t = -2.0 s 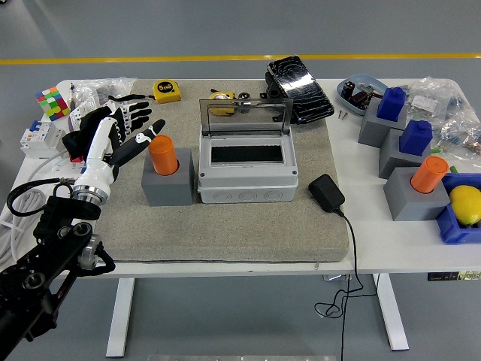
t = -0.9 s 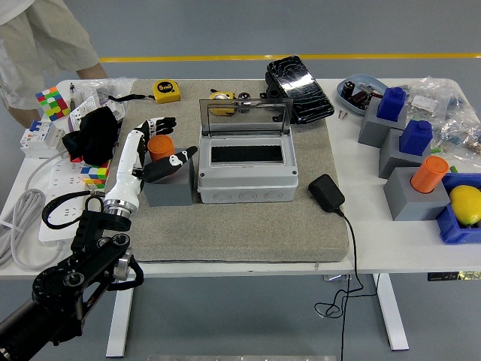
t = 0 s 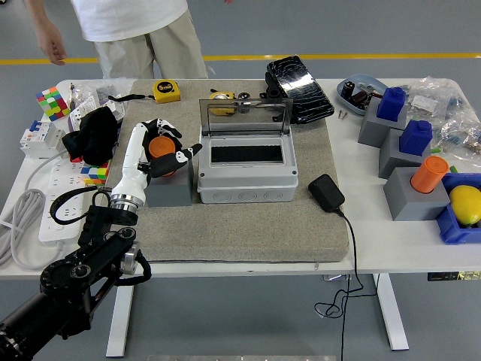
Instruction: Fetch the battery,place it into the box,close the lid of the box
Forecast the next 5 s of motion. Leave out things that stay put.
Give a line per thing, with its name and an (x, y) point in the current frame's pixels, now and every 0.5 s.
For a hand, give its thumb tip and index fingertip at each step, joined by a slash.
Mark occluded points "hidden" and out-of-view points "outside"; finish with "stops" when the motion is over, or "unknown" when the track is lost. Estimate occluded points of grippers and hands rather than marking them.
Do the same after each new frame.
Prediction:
orange cylindrical battery: (163, 156) (174, 146) (213, 129) (241, 141) (232, 140) (232, 132) (242, 135) (245, 140) (238, 152) stops
black and white robot hand: (201, 146)/(181, 136) (211, 135)/(192, 137) (252, 135)/(234, 114) (267, 159)/(262, 134) (251, 159)/(250, 137) (251, 151)/(251, 129) (267, 155)/(263, 133) (275, 156)/(276, 129) (286, 158)/(288, 119) (308, 162)/(304, 124) (279, 165)/(269, 133)
human hand on the left: (65, 56)/(63, 64) (101, 47)/(101, 54) (138, 28)/(135, 33) (127, 32)/(124, 38) (132, 31)/(128, 38) (132, 34)/(129, 40) (133, 34)/(129, 40) stops
human hand on the right: outside (243, 46)/(250, 59) (275, 110)/(293, 126) (277, 124)/(292, 147) stops

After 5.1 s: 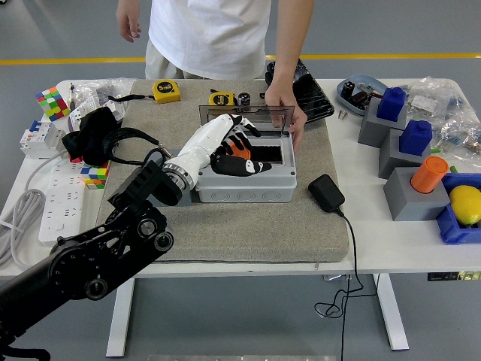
orange cylindrical battery: (238, 153) (238, 153) (242, 154) (258, 156) stops
grey box with transparent hinged lid: (247, 155) (247, 153) (247, 153) (247, 153) (247, 153) (247, 155) (247, 155) (247, 158) (249, 167) stops
black and white robot hand: (271, 166)/(260, 135) (243, 166)/(229, 135) (256, 181)/(244, 149) (288, 180)/(277, 148) (317, 176)/(307, 144) (305, 132)/(291, 99) (291, 120)/(274, 85) (292, 146)/(275, 110) (292, 165)/(277, 129) (286, 166)/(269, 136) (231, 107)/(214, 83)
human hand on the left: (136, 36)/(132, 42) (137, 37)/(134, 43) (138, 37)/(135, 43) (138, 37)/(135, 43) (138, 37)/(135, 43) (138, 37)/(135, 43) (139, 38)/(136, 43) (140, 39)/(136, 44) (141, 39)/(138, 45) (138, 37)/(135, 43) (127, 29)/(125, 35)
human hand on the right: (277, 126)/(295, 150) (277, 126)/(295, 149) (277, 126)/(294, 146) (277, 125)/(294, 144) (277, 124)/(295, 141) (276, 125)/(295, 146) (277, 127)/(295, 148) (277, 127)/(295, 148) (277, 127)/(295, 149) (276, 127)/(296, 150) (254, 108)/(273, 130)

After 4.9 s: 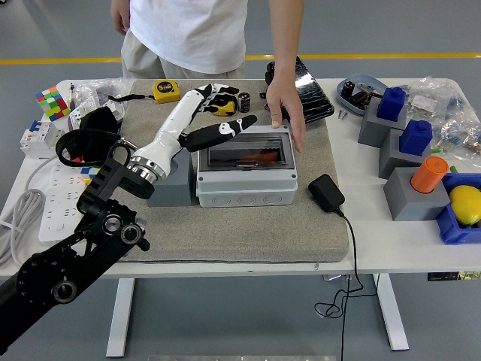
black and white robot hand: (256, 118)/(238, 90) (131, 65)/(118, 53) (99, 67)/(90, 59) (97, 71)/(87, 63) (101, 73)/(91, 65) (102, 75)/(92, 68) (108, 78)/(99, 72) (112, 79)/(103, 73) (112, 78)/(103, 72) (105, 70)/(96, 63) (102, 69)/(92, 62)
human hand on the right: (276, 126)/(299, 150) (165, 35)/(168, 50) outside outside outside outside outside outside outside outside outside

